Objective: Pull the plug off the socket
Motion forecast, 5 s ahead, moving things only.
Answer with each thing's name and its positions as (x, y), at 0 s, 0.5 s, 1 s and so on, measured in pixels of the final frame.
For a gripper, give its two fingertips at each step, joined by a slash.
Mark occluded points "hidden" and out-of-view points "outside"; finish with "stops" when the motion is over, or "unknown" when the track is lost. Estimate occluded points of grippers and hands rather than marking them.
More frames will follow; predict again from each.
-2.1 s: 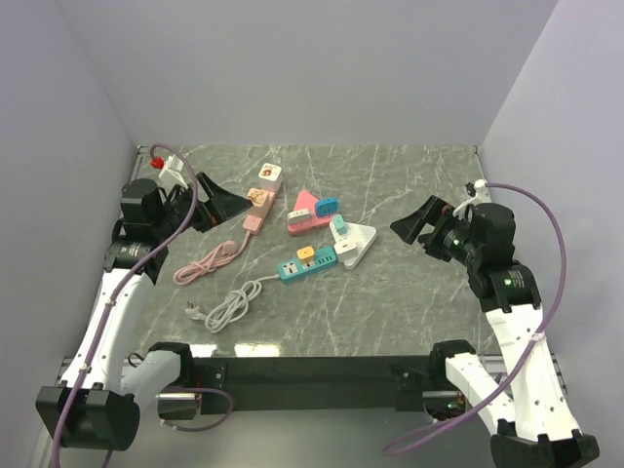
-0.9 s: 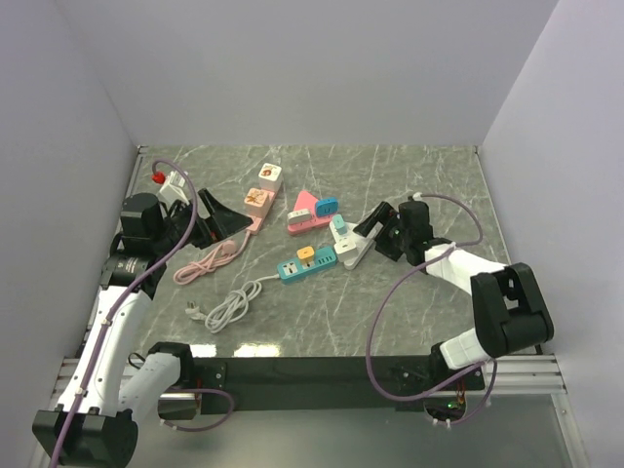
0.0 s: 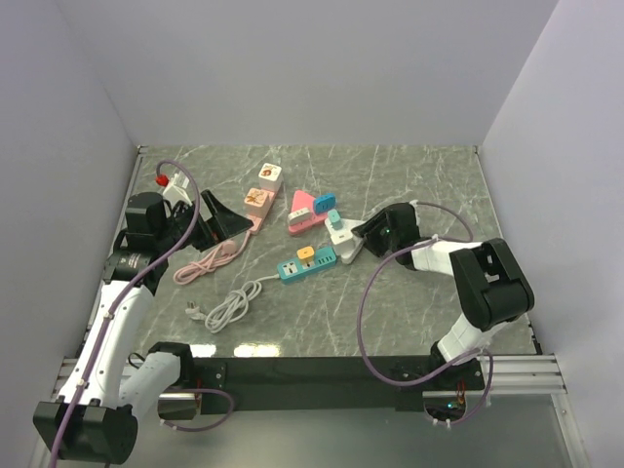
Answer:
white triangular socket: (349, 239) (350, 236) (357, 246) (365, 256) (367, 256) (365, 256) (363, 254) (361, 252) (359, 244) (373, 242) (394, 249)
white cube plug: (341, 240) hidden hidden hidden hidden hidden hidden hidden hidden (322, 221) hidden
small teal plug: (333, 218) hidden hidden hidden hidden hidden hidden hidden hidden hidden (373, 241)
robot's left gripper: (232, 233)/(251, 222) (236, 233)/(256, 223) (302, 240)/(326, 246) (331, 251)/(352, 268) (348, 268)/(355, 275) (348, 269)/(355, 275) (346, 266)/(354, 272) (346, 262)/(354, 267) (343, 254)/(352, 259) (309, 211)/(317, 216) (242, 170)/(253, 169)
robot's right gripper: (354, 231)/(362, 242) (369, 229)/(375, 236) (379, 228)/(389, 233) (369, 243)/(378, 246) (364, 245)/(373, 248) (354, 244)/(371, 248) (353, 244)/(369, 249) (349, 242)/(361, 247) (354, 237)/(366, 241) (388, 242)/(400, 246) (391, 241)/(402, 244)

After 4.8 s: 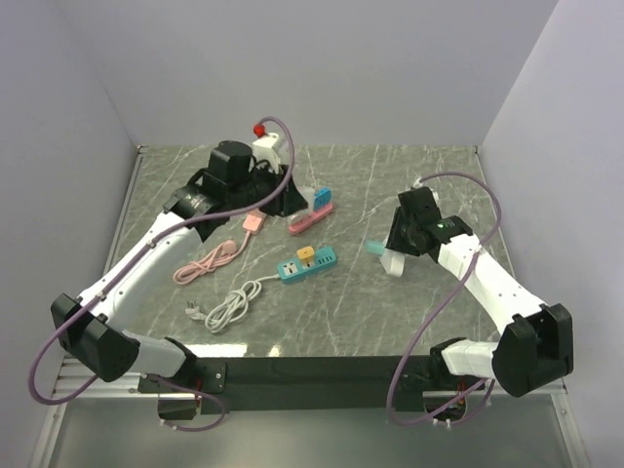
white triangular socket: (395, 253) (391, 243) (385, 232) (385, 229) (393, 229) (392, 228) (383, 228) (373, 225) (370, 222) (368, 222) (401, 230)
white cube plug: (303, 200) hidden (187, 167) (183, 177) (182, 182) hidden (182, 183) (182, 183) (182, 183) (182, 183) hidden
small teal plug: (374, 248) (369, 235) (361, 225) (361, 221) (371, 220) (369, 221) (359, 221) (351, 215) (348, 214) (347, 215) (303, 190)
robot's left gripper: (296, 199)/(305, 202) (190, 168)/(198, 162) (190, 173)/(194, 165) (182, 187)/(185, 170) (184, 207)/(187, 179) (240, 199)/(259, 182) (304, 218)/(317, 193) (337, 223)/(345, 195) (352, 217)/(355, 203) (352, 218)/(355, 209) (320, 207)/(322, 198)
robot's right gripper: (390, 244)/(401, 247) (389, 228)/(399, 232) (380, 222)/(390, 226) (382, 221)/(392, 224) (389, 220)/(399, 224) (389, 221)/(399, 224) (376, 220)/(388, 221) (367, 213)/(379, 214) (363, 213)/(375, 214) (364, 213)/(376, 214) (410, 221)/(422, 225)

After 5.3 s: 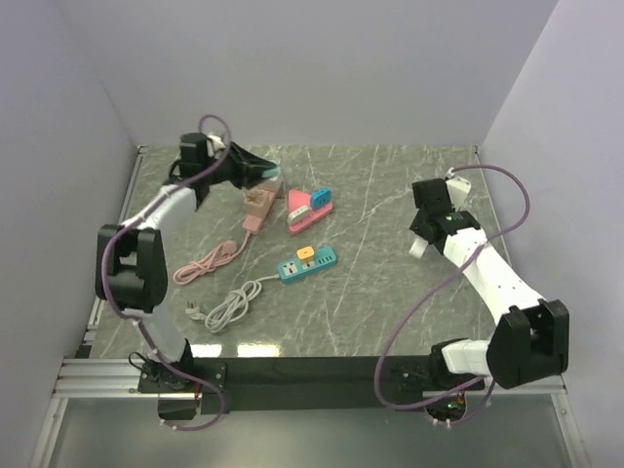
white triangular socket: (425, 235) (434, 239) (438, 237) (444, 235) (455, 220) (459, 203) stops
small teal plug: (271, 172) (199, 175) (193, 172) (200, 161) stops
robot's left gripper: (273, 174)/(275, 166) (196, 182)/(196, 174) (188, 183)/(187, 160) (188, 194)/(188, 166) (207, 195)/(216, 170) (221, 206)/(235, 186) (221, 221)/(236, 201) (222, 226)/(236, 207) (218, 226)/(234, 207) (228, 234)/(247, 217) (247, 250)/(264, 240)
robot's right gripper: (424, 226)/(435, 231) (431, 235)/(441, 241) (436, 233)/(446, 239) (443, 226)/(452, 233) (462, 220)/(470, 225) (469, 207)/(476, 211) (462, 198)/(471, 202) (451, 199)/(467, 206) (437, 179)/(458, 190) (343, 229)/(365, 231) (311, 246)/(331, 248)

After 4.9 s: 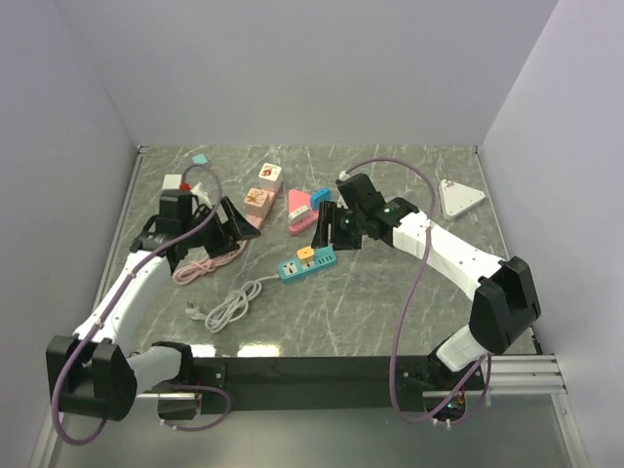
teal power strip: (307, 264) (307, 264) (307, 264) (307, 264) (307, 264) (309, 264) (312, 264) (315, 257) stops
robot's left gripper: (239, 245)/(259, 232) (268, 268)/(281, 263) (287, 238)/(309, 240) (291, 245)/(313, 254) (296, 253)/(309, 262) (301, 254)/(309, 260) (302, 256)/(312, 257) (293, 254)/(324, 252) (302, 238)/(328, 247) (311, 242)/(326, 250) (312, 246)/(321, 250)
robot's right gripper: (313, 245)/(333, 247) (306, 249)/(326, 254) (326, 251)/(338, 260) (322, 262)/(322, 262) (322, 261)/(322, 261) (322, 260)/(322, 260) (333, 247)/(333, 247) (335, 251)/(335, 251) (334, 250)/(334, 250) (335, 251)/(335, 251) (339, 249)/(339, 249)

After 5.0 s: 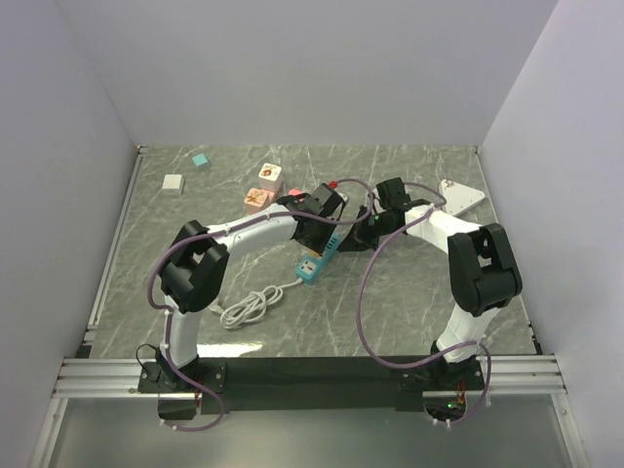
teal power strip: (319, 257) (319, 257) (318, 257) (318, 257) (317, 257) (317, 256) (317, 256) (317, 256) (317, 256) (316, 256) (338, 247)
yellow plug: (315, 249) (315, 249) (315, 249) (315, 249) hidden hidden (199, 169) (190, 187) (187, 192) stops
robot's left gripper: (312, 246)/(321, 250) (309, 248)/(323, 256) (312, 250)/(320, 254) (311, 250)/(319, 254) (317, 238)/(325, 241) (260, 191)/(269, 192) (194, 171)/(202, 168) (186, 189)/(194, 186) (177, 199)/(203, 185) (181, 192)/(209, 175) (184, 207)/(212, 189)
robot's right gripper: (339, 249)/(339, 249) (340, 248)/(340, 248) (333, 245)/(333, 245) (322, 255)/(322, 255) (323, 255)/(323, 255) (322, 255)/(322, 255) (329, 241)/(329, 241) (332, 241)/(332, 241) (310, 257)/(336, 259) (296, 262)/(322, 268) (313, 264)/(329, 270)

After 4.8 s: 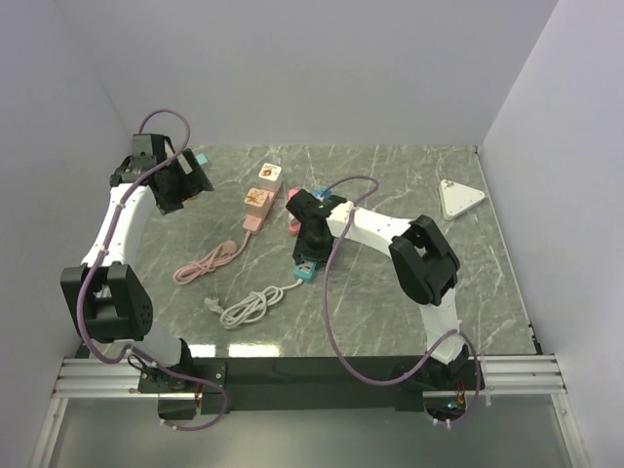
teal power strip: (314, 254) (388, 231) (420, 197) (437, 177) stops
pink triangular socket: (306, 212) (306, 212) (306, 212) (306, 212) (306, 212) (306, 212) (306, 212) (306, 212) (311, 213) (316, 244) (306, 276)
blue plug: (321, 198) (321, 198) (321, 198) (321, 198) (321, 198) (321, 198) (321, 198) (320, 200) (327, 204) (331, 228) (320, 256)
flat white plug: (299, 214) (299, 214) (299, 214) (299, 214) (299, 214) (299, 214) (299, 214) (299, 214) (311, 217) (328, 247) (322, 278)
robot's left gripper: (184, 205)/(212, 187) (185, 207)/(213, 190) (190, 208)/(217, 190) (194, 206)/(220, 188) (201, 212)/(226, 194) (202, 219)/(228, 201) (202, 224)/(227, 207) (204, 230)/(229, 213) (205, 233)/(230, 216) (247, 242)/(266, 233) (287, 260)/(289, 260)
robot's right gripper: (302, 264)/(317, 268) (368, 242)/(384, 249) (428, 190)/(443, 194) (419, 174)/(443, 181) (381, 137)/(409, 148) (314, 181)/(340, 197) (315, 195)/(327, 206) (312, 199)/(320, 206) (320, 207)/(324, 210) (324, 233)/(328, 234) (307, 265)/(316, 265)

